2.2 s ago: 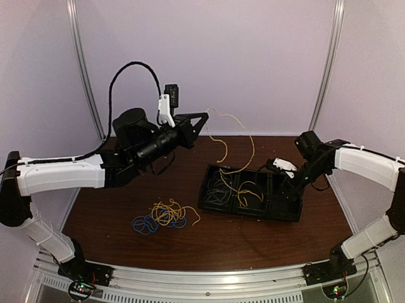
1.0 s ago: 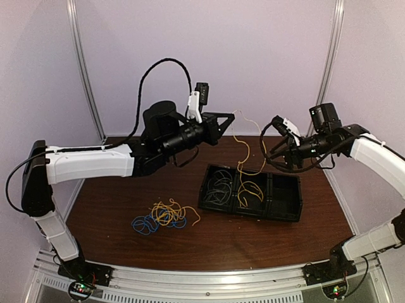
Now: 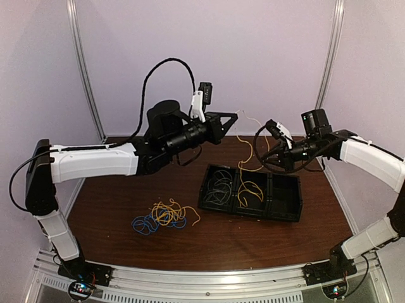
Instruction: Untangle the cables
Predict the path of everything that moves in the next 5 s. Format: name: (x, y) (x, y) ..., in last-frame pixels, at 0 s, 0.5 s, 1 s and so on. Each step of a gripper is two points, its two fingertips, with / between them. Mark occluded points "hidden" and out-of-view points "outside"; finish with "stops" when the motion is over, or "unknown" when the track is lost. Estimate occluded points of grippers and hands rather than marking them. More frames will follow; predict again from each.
yellow cable: (251, 159) (251, 169) (248, 185) (244, 184) (246, 185) (252, 187) (255, 191) (254, 196) stops
left gripper: (237, 114)/(237, 117) (236, 132)/(236, 134) (237, 159)/(237, 162) (235, 161)/(235, 164) (236, 161)/(237, 164) (245, 161)/(246, 167) (256, 168)/(258, 176) (261, 180)/(261, 185) (260, 184)/(259, 190) (259, 172)/(259, 178) (231, 161)/(232, 164)
right gripper: (262, 158)/(263, 162) (263, 170)/(264, 173) (261, 188)/(264, 191) (253, 190)/(256, 192) (255, 190)/(258, 193) (264, 182)/(268, 186) (269, 178)/(273, 182) (268, 181)/(271, 184) (269, 178)/(272, 182) (272, 173)/(275, 177) (269, 170)/(273, 174)

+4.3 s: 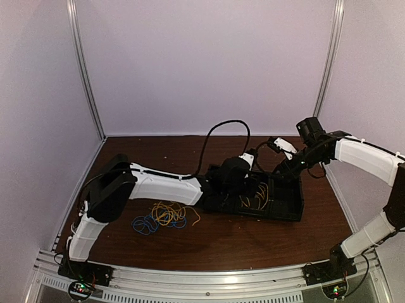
yellow cable: (174, 213) (174, 213) (174, 213) (174, 213) (174, 212) (174, 210) (172, 191) (166, 166) (164, 173) (166, 175) (173, 173)
yellow cable: (168, 213) (168, 213) (168, 213) (168, 213) (168, 213) (169, 209) (168, 190) (164, 165) (160, 170) (163, 177) (175, 190)
blue cable: (170, 218) (170, 218) (170, 218) (170, 218) (170, 218) (170, 216) (169, 199) (164, 173) (159, 180) (161, 188) (174, 206)
left gripper: (259, 181)/(258, 189) (256, 156)/(256, 158) (184, 171)/(185, 175) (155, 191)/(155, 195) (157, 199)/(158, 206) (157, 201)/(157, 204) (154, 173)/(154, 176) (149, 140)/(150, 142) (147, 144)/(148, 147) (147, 151)/(148, 154) (151, 168)/(152, 172)
right gripper: (273, 174)/(276, 177) (271, 171)/(274, 175) (264, 167)/(270, 171) (259, 168)/(264, 172) (257, 169)/(262, 173) (256, 171)/(261, 174) (246, 169)/(250, 175) (211, 163)/(212, 174) (177, 161)/(175, 171) (165, 161)/(165, 166) (159, 141)/(159, 144)

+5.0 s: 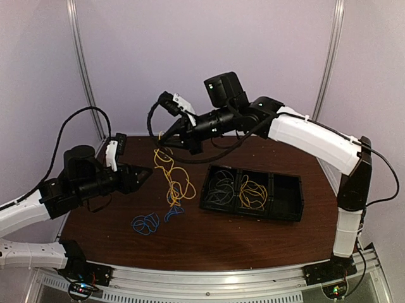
yellow cable: (173, 173) (169, 173) (163, 170) (165, 149) (183, 128) (203, 129) (224, 142) (237, 156) (245, 162) (249, 167) (254, 170)
yellow cable: (175, 190) (170, 191) (165, 188) (167, 194) (172, 197) stops
blue cable: (174, 206) (172, 210) (169, 213) (167, 211) (168, 209) stops
left gripper: (151, 169)/(153, 172) (163, 168)/(164, 174) (164, 167)/(165, 173) (171, 181)/(171, 185) (170, 184)/(170, 188) (164, 167)/(164, 171) (153, 156)/(154, 159) (148, 159)/(148, 161) (147, 161)/(147, 163) stops
right gripper: (159, 141)/(159, 144) (155, 144)/(156, 146) (153, 144)/(154, 147) (162, 113)/(163, 117) (180, 90)/(180, 94) (200, 97)/(201, 100) (225, 109)/(226, 112) (242, 121)/(243, 124) (250, 129)/(250, 132) (256, 136)/(256, 139) (262, 139)/(263, 142)

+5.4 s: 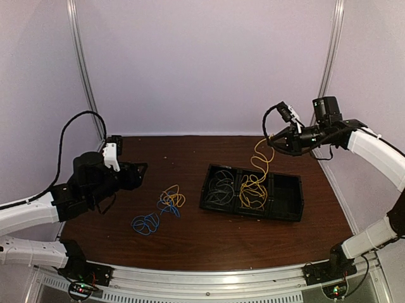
yellow cable: (258, 170) (256, 179) (253, 189) stops
left gripper: (147, 163)/(147, 166) (147, 166)/(148, 169) (148, 167)/(149, 170) (149, 169)/(150, 172) (149, 169)/(150, 172) (152, 172)/(152, 174) (153, 177)/(153, 180) (154, 182)/(155, 185) (152, 184)/(152, 187) stops
right gripper: (267, 140)/(268, 143) (263, 156)/(263, 159) (258, 172)/(260, 175) (251, 184)/(253, 187) (256, 182)/(260, 186) (255, 162)/(258, 167) (222, 169)/(225, 174) (181, 182)/(185, 187) (174, 185)/(180, 190) (174, 189)/(178, 192) (174, 178)/(175, 181)

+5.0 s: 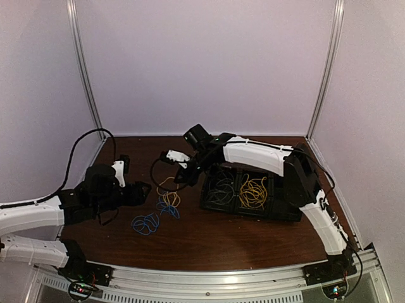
yellow cable: (168, 193) (163, 185) (163, 184) (181, 142) (204, 107) (209, 103) (216, 93) (246, 110) (256, 118) (261, 133) (264, 139)
left gripper: (151, 185)/(151, 187) (162, 181)/(161, 185) (168, 181)/(168, 187) (172, 183)/(171, 188) (169, 190)/(168, 193) (157, 186)/(157, 190) (144, 178)/(145, 182) (140, 176)/(141, 179) (138, 173)/(139, 177) stops
right gripper: (175, 180)/(176, 182) (167, 162)/(168, 164) (170, 161)/(170, 163) (199, 100)/(200, 104) (251, 39)/(251, 42) (267, 33)/(267, 36) (292, 24)/(292, 27) (287, 41)/(287, 44) (282, 52)/(283, 54) (282, 64)/(282, 67) (283, 67)/(284, 69)

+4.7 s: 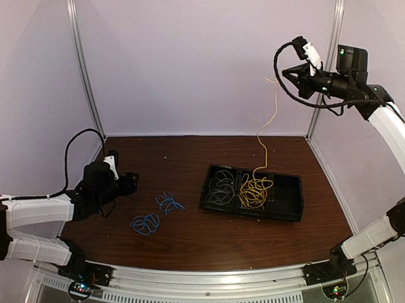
yellow cable: (265, 141) (266, 142) (262, 156) (257, 171) (254, 180) (254, 186) (253, 188) (253, 189) (252, 196) stops
left gripper: (138, 174)/(139, 177) (138, 174)/(139, 177) (138, 174)/(139, 178) (139, 175)/(139, 178) (139, 176)/(140, 179) (140, 177)/(141, 181) (141, 179)/(141, 183) (142, 181)/(142, 185) (147, 186)/(148, 189) stops
right gripper: (282, 71)/(282, 74) (282, 72)/(282, 74) (274, 106)/(275, 108) (267, 140)/(267, 142) (265, 161)/(265, 164) (264, 176)/(265, 178) (259, 179)/(261, 182) (254, 183)/(257, 185) (230, 166)/(240, 171) (179, 187)/(191, 190) (211, 200)/(223, 204)

